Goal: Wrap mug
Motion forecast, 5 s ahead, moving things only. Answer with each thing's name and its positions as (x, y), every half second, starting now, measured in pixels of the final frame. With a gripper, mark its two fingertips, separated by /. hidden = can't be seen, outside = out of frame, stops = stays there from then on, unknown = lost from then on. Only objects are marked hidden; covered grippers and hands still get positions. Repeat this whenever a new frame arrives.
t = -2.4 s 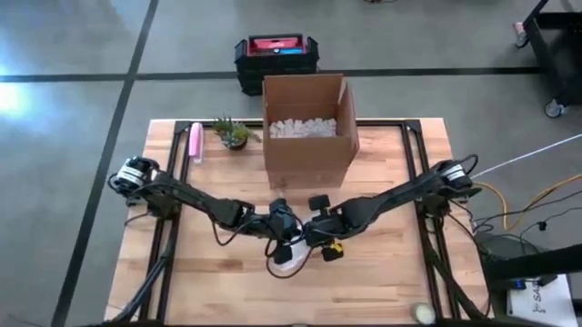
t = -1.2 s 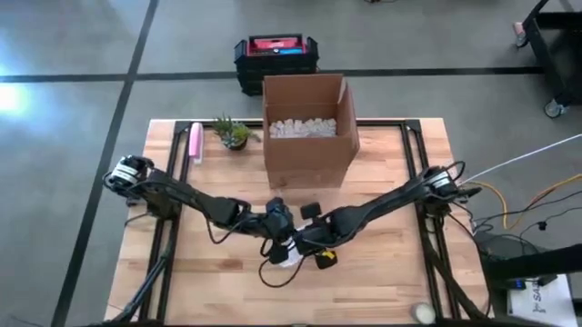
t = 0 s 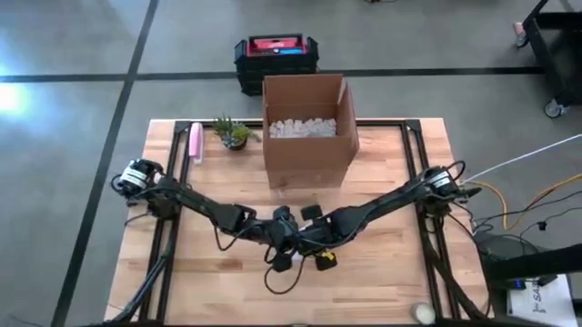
bubble wrap sheet: (300, 243) (307, 239) (312, 235) (316, 232) (319, 229) (319, 230) (313, 234) (303, 240) stops
right gripper: (300, 246)/(298, 241) (309, 243)/(307, 237) (312, 240)/(311, 235) (313, 237)/(312, 232) (316, 235)/(315, 229) (319, 235)/(317, 230) (313, 240)/(312, 234) (303, 245)/(301, 238) (303, 247)/(300, 238) (323, 238)/(319, 227) (324, 238)/(322, 225)

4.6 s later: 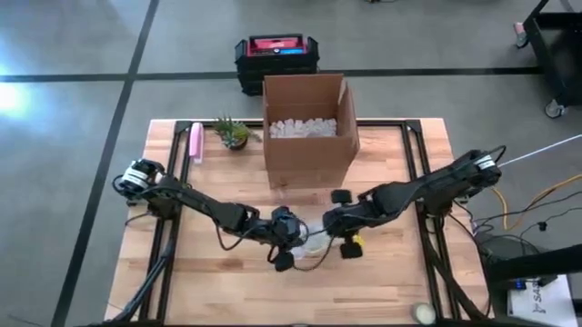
right gripper: (327, 236)/(324, 224) (324, 238)/(321, 225) (315, 244)/(311, 231) (311, 246)/(307, 234) (309, 247)/(306, 236) (308, 248)/(305, 239) (307, 248)/(304, 240) (310, 245)/(307, 238) (309, 242)/(306, 234) (317, 243)/(314, 233) (329, 247)/(326, 234)

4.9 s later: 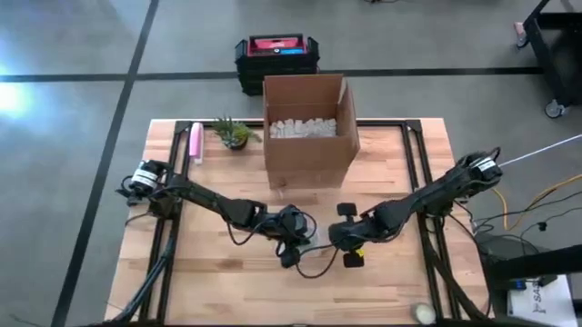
left gripper: (299, 246)/(299, 241) (300, 246)/(300, 241) (299, 247)/(299, 241) (299, 247)/(299, 241) (298, 247)/(298, 241) (296, 247)/(296, 241) (293, 240)/(289, 230) (294, 244)/(293, 233) (290, 245)/(288, 233) (283, 249)/(282, 238) (277, 254)/(277, 242)
right gripper: (331, 246)/(328, 233) (321, 250)/(317, 237) (317, 249)/(314, 236) (313, 248)/(310, 235) (310, 244)/(307, 233) (306, 239)/(304, 230) (306, 243)/(304, 234) (306, 241)/(304, 233) (301, 246)/(299, 239) stops

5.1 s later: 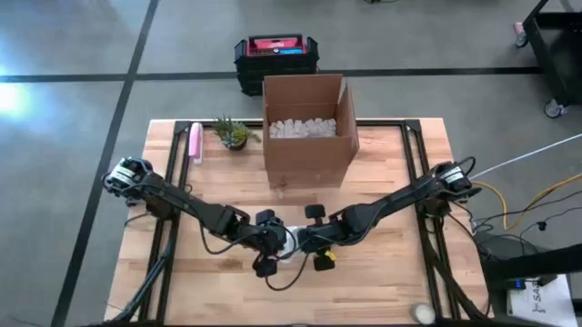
left gripper: (276, 254)/(276, 243) (288, 256)/(287, 244) (290, 253)/(289, 243) (289, 250)/(289, 239) stops
right gripper: (301, 246)/(299, 240) (301, 247)/(299, 241) (304, 249)/(301, 243) (299, 250)/(296, 243) (302, 251)/(299, 243) (305, 250)/(301, 241) (303, 247)/(300, 237) (306, 243)/(303, 233) (314, 241)/(311, 229) (313, 245)/(310, 233) (310, 246)/(308, 237)

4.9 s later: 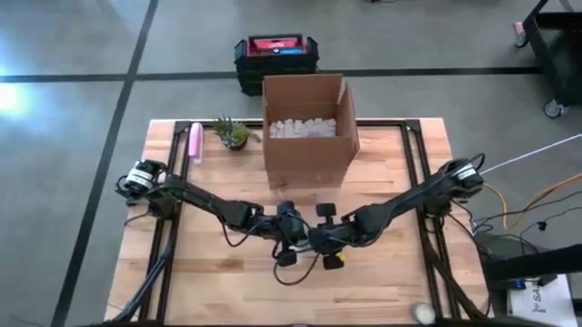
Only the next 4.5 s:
left gripper: (296, 247)/(296, 237) (277, 252)/(280, 241) (286, 253)/(290, 244) (293, 250)/(295, 241) (293, 249)/(295, 240) (288, 249)/(289, 240) (279, 251)/(279, 240) (286, 250)/(287, 240) (292, 249)/(292, 239) (292, 249)/(292, 239)
right gripper: (310, 246)/(308, 237) (307, 245)/(306, 239) (306, 245)/(305, 239) (306, 246)/(305, 238) (303, 251)/(300, 244) (301, 253)/(298, 246) (301, 253)/(298, 246) (302, 254)/(299, 247) (304, 252)/(301, 245) (308, 247)/(306, 238)

